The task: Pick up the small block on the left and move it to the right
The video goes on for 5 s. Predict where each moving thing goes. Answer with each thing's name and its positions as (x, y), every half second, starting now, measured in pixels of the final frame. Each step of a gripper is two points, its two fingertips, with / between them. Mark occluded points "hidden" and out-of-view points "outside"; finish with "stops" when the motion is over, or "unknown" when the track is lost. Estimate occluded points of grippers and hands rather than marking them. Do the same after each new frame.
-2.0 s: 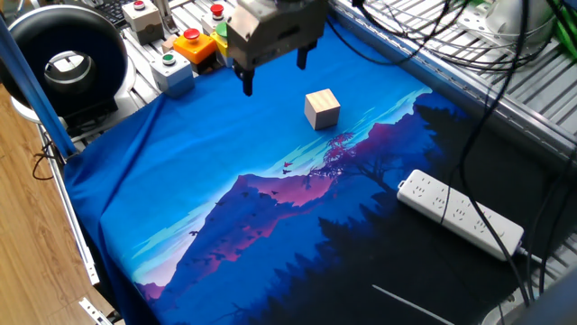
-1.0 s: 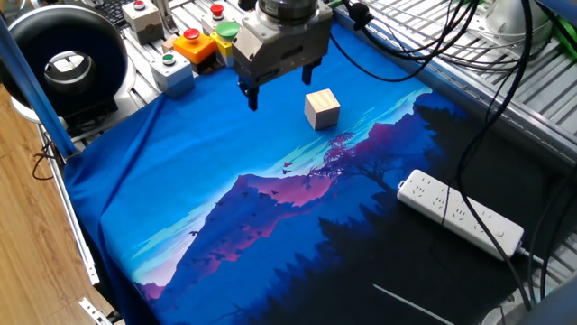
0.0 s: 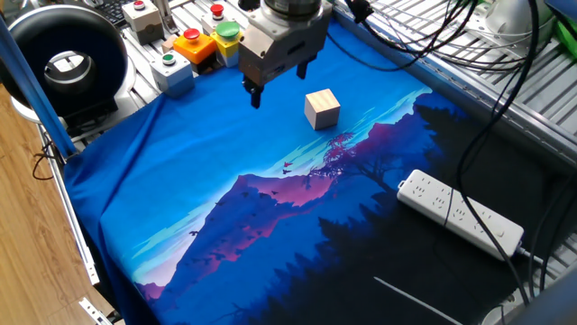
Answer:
gripper: (268, 99)/(293, 83) (276, 87)/(302, 68) (279, 84)/(304, 64) (290, 75)/(293, 73) (290, 75)/(293, 73) (287, 80)/(289, 79) (280, 91)/(283, 90) (279, 71)/(282, 70) (297, 68)/(300, 66) (306, 79)/(309, 77) (308, 91)/(312, 90)

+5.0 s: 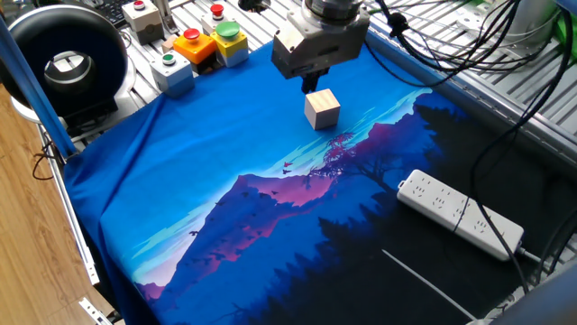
gripper: (309, 91)/(312, 90) (313, 81)/(316, 80) (316, 69)/(319, 68) (308, 69)/(316, 65) (304, 71)/(318, 62) (316, 73)/(330, 63) (328, 86)/(342, 76) (327, 86)/(342, 76) (312, 88)/(333, 75) (308, 84)/(331, 72) (305, 78)/(323, 74)

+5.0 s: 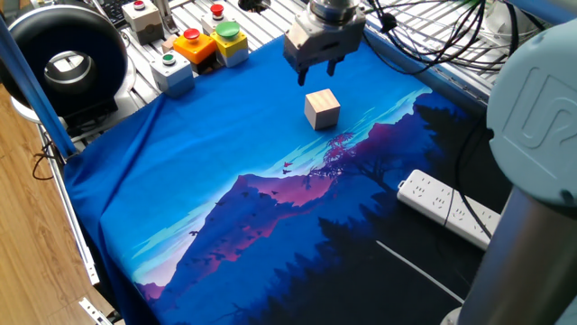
gripper: (306, 79)/(324, 74) (302, 76)/(321, 72) (295, 79)/(322, 73) (300, 82)/(325, 74) (300, 84)/(325, 75) (299, 85)/(323, 76) (300, 90)/(323, 81) (305, 96)/(329, 86) (304, 95)/(327, 84) (301, 99)/(323, 88) (304, 100)/(326, 90)

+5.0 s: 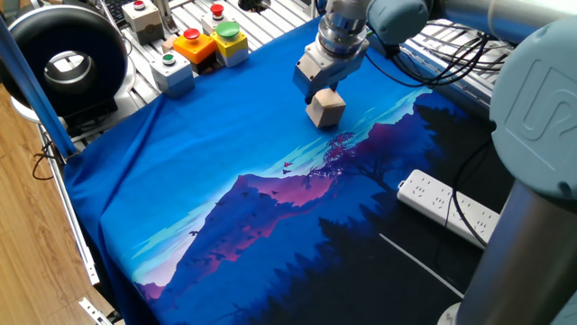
gripper: (304, 100)/(326, 90) (307, 99)/(329, 88) (308, 100)/(330, 90) (311, 101)/(332, 91) (305, 103)/(333, 88) (304, 103)/(332, 88) (303, 105)/(331, 90) (301, 107)/(329, 93) (308, 107)/(329, 97) (310, 108)/(330, 97) (322, 103)/(324, 102)

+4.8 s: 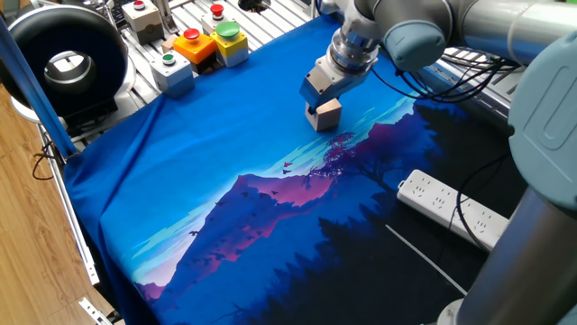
small wooden cube: (323, 110) (325, 110) (326, 109) (323, 109) (321, 108) (323, 107) (325, 104) (318, 107) (301, 115) (278, 123) (253, 133)
gripper: (311, 108)/(332, 97) (324, 103)/(326, 102) (324, 102)/(326, 101) (321, 102)/(323, 100) (318, 102)/(320, 101) (321, 100)/(323, 98) (324, 97)/(326, 96) (316, 102)/(318, 101) (299, 111)/(302, 109) (276, 117)/(279, 116) (250, 129)/(253, 128)

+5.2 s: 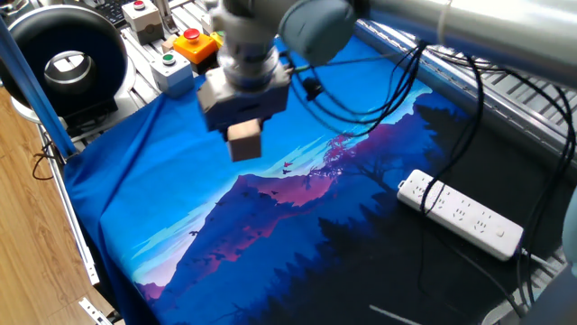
small wooden cube: (243, 138) (225, 152) (218, 158) (216, 161) (215, 162) (211, 162) (204, 162) stops
gripper: (243, 134)/(247, 133) (227, 147)/(231, 146) (220, 153)/(223, 152) (216, 156)/(220, 156) (216, 158)/(219, 158) (203, 159)/(223, 155) (189, 158)/(220, 152) (187, 157)/(218, 151) (193, 152)/(224, 144) (195, 147)/(225, 138) (217, 133)/(228, 129)

